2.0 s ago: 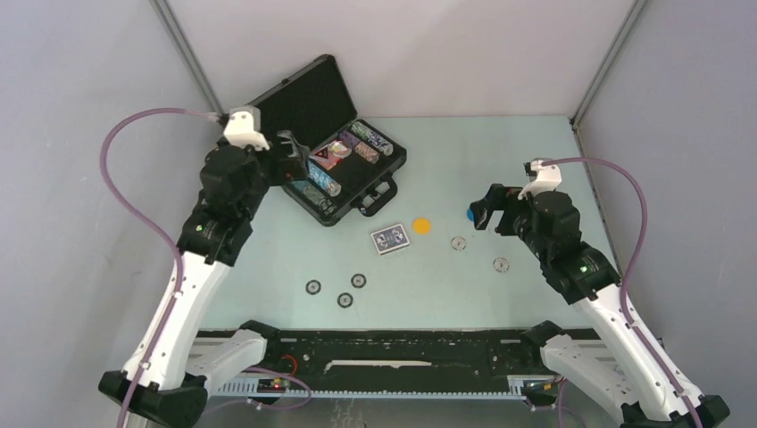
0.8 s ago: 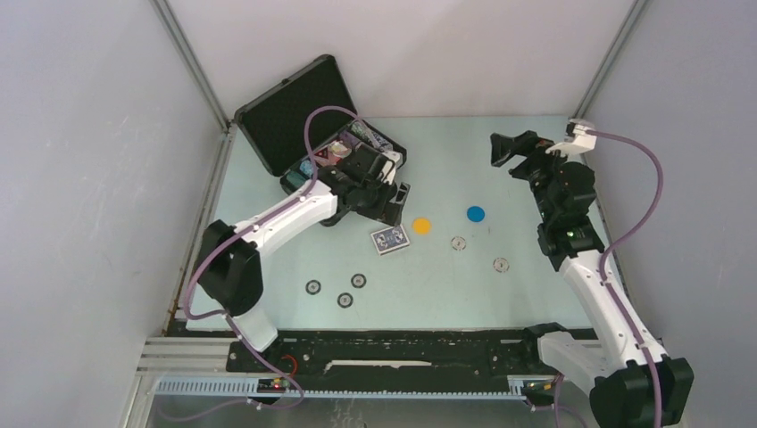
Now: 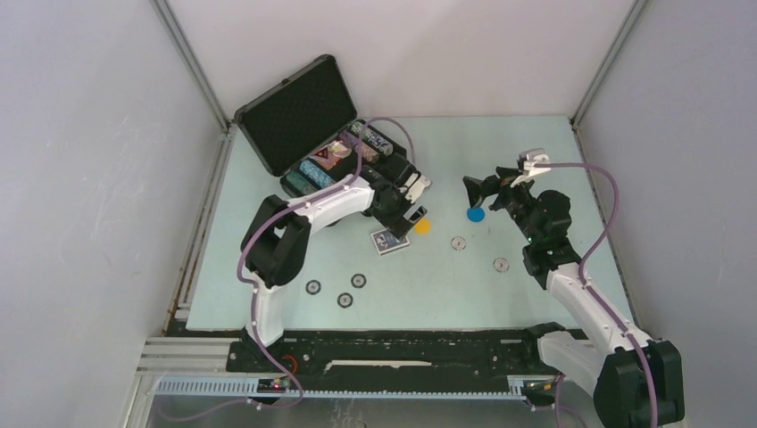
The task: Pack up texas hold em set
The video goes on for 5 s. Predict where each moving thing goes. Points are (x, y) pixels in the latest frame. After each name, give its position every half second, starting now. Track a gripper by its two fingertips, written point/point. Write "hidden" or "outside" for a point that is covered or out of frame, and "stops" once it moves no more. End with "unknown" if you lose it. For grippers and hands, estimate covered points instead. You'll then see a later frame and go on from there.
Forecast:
blue-backed card deck: (390, 239) (390, 239) (390, 239) (390, 239) (387, 235) (380, 214) (370, 183) (362, 169) (360, 171) stops
robot's left gripper: (381, 218)/(403, 238) (383, 218)/(402, 240) (386, 226)/(405, 247) (380, 230)/(398, 251) (383, 231)/(397, 248) (370, 192)/(387, 208) (354, 146)/(374, 159) (356, 160)/(374, 171) (353, 161)/(371, 173) (351, 165)/(369, 175) (350, 169)/(368, 179)

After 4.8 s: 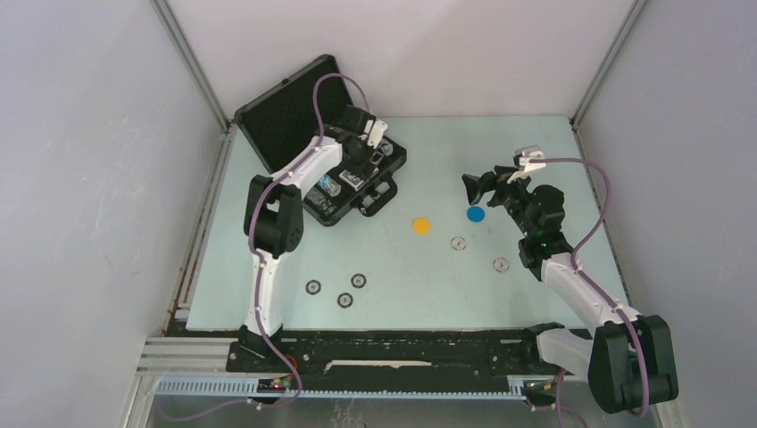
robot's left gripper: (350, 169)/(368, 179) (349, 168)/(367, 178) (345, 165)/(367, 178) (345, 166)/(368, 176) (350, 151)/(378, 155) (349, 160)/(370, 164) (343, 160)/(371, 164) (349, 154)/(379, 156) (352, 169)/(380, 167) (366, 163)/(393, 158) (362, 167)/(389, 161)

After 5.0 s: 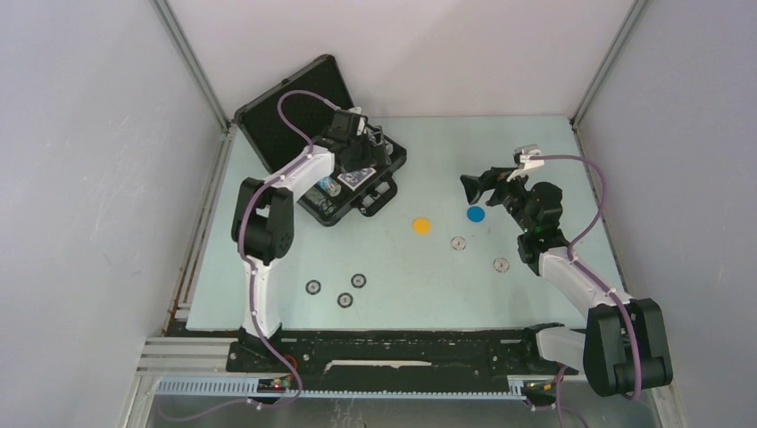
yellow round button: (421, 225) (421, 225) (421, 225) (421, 225) (421, 225) (421, 225) (421, 225) (421, 224) (417, 221) (392, 194) (364, 166)
robot's left gripper: (362, 167)/(388, 161) (357, 161)/(384, 156) (354, 169)/(381, 163) (397, 202)/(426, 211) (409, 213)/(437, 225) (407, 218)/(433, 229) (407, 219)/(432, 229) (412, 221)/(430, 229) (413, 221)/(427, 228) (392, 187)/(407, 192) (347, 160)/(363, 162)
robot's right gripper: (463, 175)/(491, 168) (463, 175)/(491, 168) (466, 174)/(494, 168) (478, 169)/(506, 168) (507, 168)/(531, 179) stops

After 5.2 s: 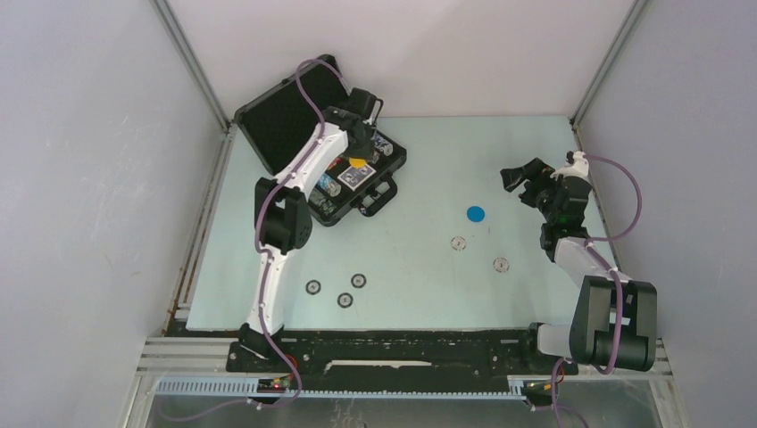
blue round button: (475, 214) (475, 214) (475, 214) (475, 214) (475, 214) (475, 214) (455, 217) (435, 219) (422, 220) stops
robot's left gripper: (351, 158)/(366, 159) (354, 165)/(369, 166) (353, 164)/(371, 166) (354, 154)/(383, 158) (353, 152)/(389, 164) (366, 176)/(400, 195) (365, 173)/(400, 191) (365, 174)/(399, 192) (380, 185)/(413, 200) (408, 199)/(437, 209) (412, 212)/(439, 219)
robot's right gripper: (503, 170)/(525, 182) (504, 169)/(526, 180) (503, 168)/(525, 180) (502, 168)/(524, 180) (492, 178)/(508, 194) (480, 192)/(491, 211) (478, 189)/(485, 210) (433, 198)/(441, 217) (446, 187)/(457, 204) (472, 183)/(489, 198) (481, 182)/(497, 198)

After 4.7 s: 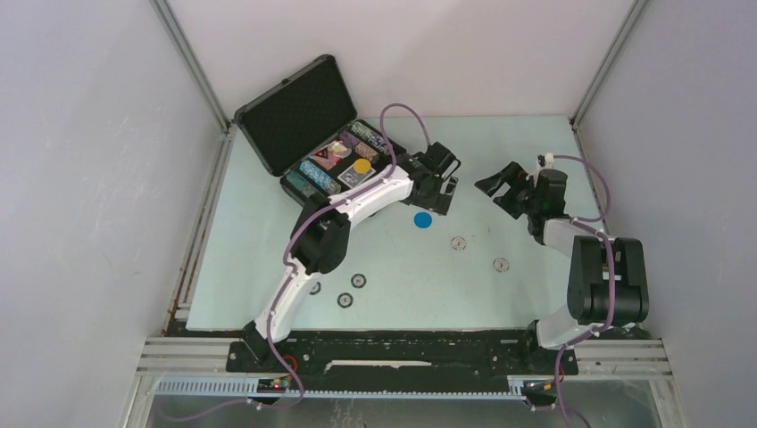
blue round button: (422, 220) (422, 220) (422, 219) (405, 199) (361, 164) (353, 172) (349, 177) (350, 178) (350, 177) (350, 177) hidden
robot's left gripper: (411, 204)/(440, 212) (412, 215)/(436, 222) (414, 216)/(431, 221) (410, 209)/(425, 213) (354, 162)/(370, 162) (344, 173)/(359, 173) (341, 177)/(356, 177) (341, 178)/(357, 178) (339, 176)/(362, 176) (349, 152)/(383, 158) (376, 193)/(408, 214)
robot's right gripper: (478, 183)/(494, 198) (480, 182)/(497, 198) (480, 182)/(497, 198) (480, 182)/(497, 198) (480, 182)/(496, 197) (480, 180)/(496, 196) (479, 181)/(495, 196) (479, 180)/(495, 195) (478, 182)/(494, 197) (447, 190)/(470, 199) (451, 231)/(479, 243)

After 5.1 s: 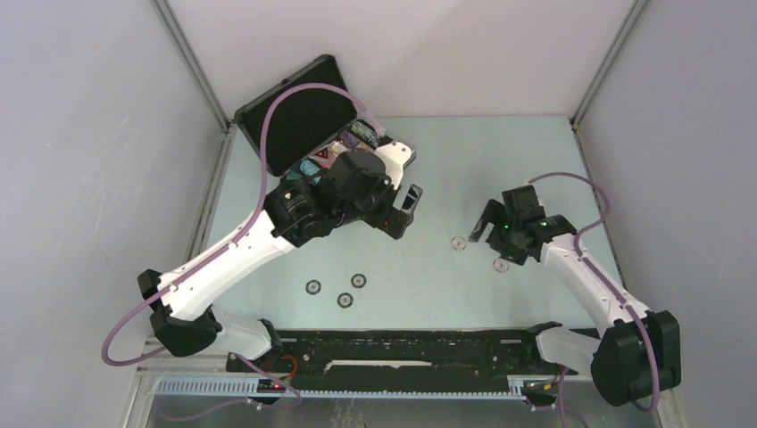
white poker chip: (500, 265) (500, 265) (500, 265) (500, 265) (500, 265) (495, 259) (477, 244) (461, 244) stops
robot's left gripper: (379, 196)/(411, 217) (373, 188)/(406, 207) (376, 190)/(409, 209) (377, 192)/(409, 211) (377, 192)/(410, 212) (376, 192)/(409, 211) (375, 190)/(407, 209) (369, 186)/(403, 205) stops
robot's right gripper: (472, 239)/(501, 255) (501, 249)/(525, 269) (495, 246)/(516, 266) (494, 254)/(512, 274) (493, 256)/(508, 272) (495, 258)/(503, 267) (472, 238)/(482, 247) (461, 240)/(470, 247) (456, 237)/(466, 246) (452, 234)/(467, 248) (449, 235)/(465, 250)

